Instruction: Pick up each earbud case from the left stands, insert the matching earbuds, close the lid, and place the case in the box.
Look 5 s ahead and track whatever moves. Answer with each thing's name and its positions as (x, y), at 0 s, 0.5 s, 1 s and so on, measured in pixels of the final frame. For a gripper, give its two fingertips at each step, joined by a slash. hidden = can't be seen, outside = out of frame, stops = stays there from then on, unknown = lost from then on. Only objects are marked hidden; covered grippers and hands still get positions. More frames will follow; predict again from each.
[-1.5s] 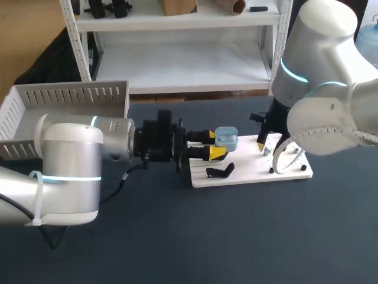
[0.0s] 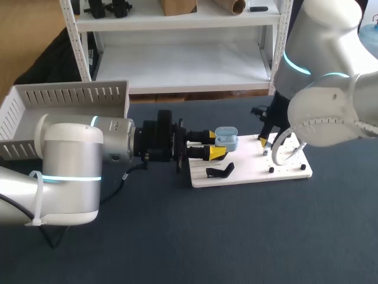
light blue earbud: (268, 146) (282, 133) (276, 117) (255, 125) (240, 122) (226, 126) (220, 130) (220, 130) (221, 130) (223, 133) (223, 134)
robot's right gripper: (267, 146)/(272, 148) (281, 134)/(287, 136) (277, 116)/(284, 119) (255, 125)/(262, 127) (244, 120)/(252, 121) (222, 128)/(230, 128) (217, 129)/(224, 129) (217, 130)/(224, 130) (218, 130)/(226, 130) (220, 133)/(227, 133) (221, 134)/(228, 134)

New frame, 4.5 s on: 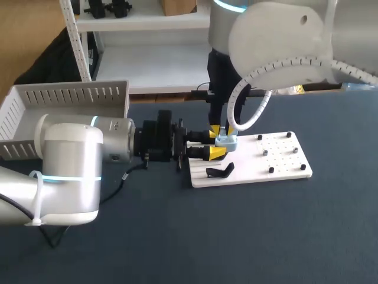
light blue earbud case: (226, 140) (226, 140) (226, 140) (226, 140) (226, 141) (226, 141) (226, 140) (226, 140) (226, 142) (196, 123) (147, 92)
robot's left gripper: (224, 141)/(225, 149) (224, 141)/(225, 149) (224, 141)/(225, 149) (224, 141)/(225, 149) (225, 142)/(225, 149) (224, 141)/(225, 149) (224, 141)/(225, 149) (224, 141)/(225, 149) (224, 141)/(225, 149) (207, 125)/(208, 132) (145, 89)/(148, 96)
robot's right gripper: (220, 133)/(227, 133) (221, 134)/(228, 134) (222, 135)/(229, 135) (221, 135)/(228, 135) (221, 137)/(228, 137) (212, 133)/(232, 132) (225, 114)/(264, 119) (232, 127)/(270, 132) (232, 125)/(272, 130) (250, 108)/(291, 118) (254, 110)/(295, 121)

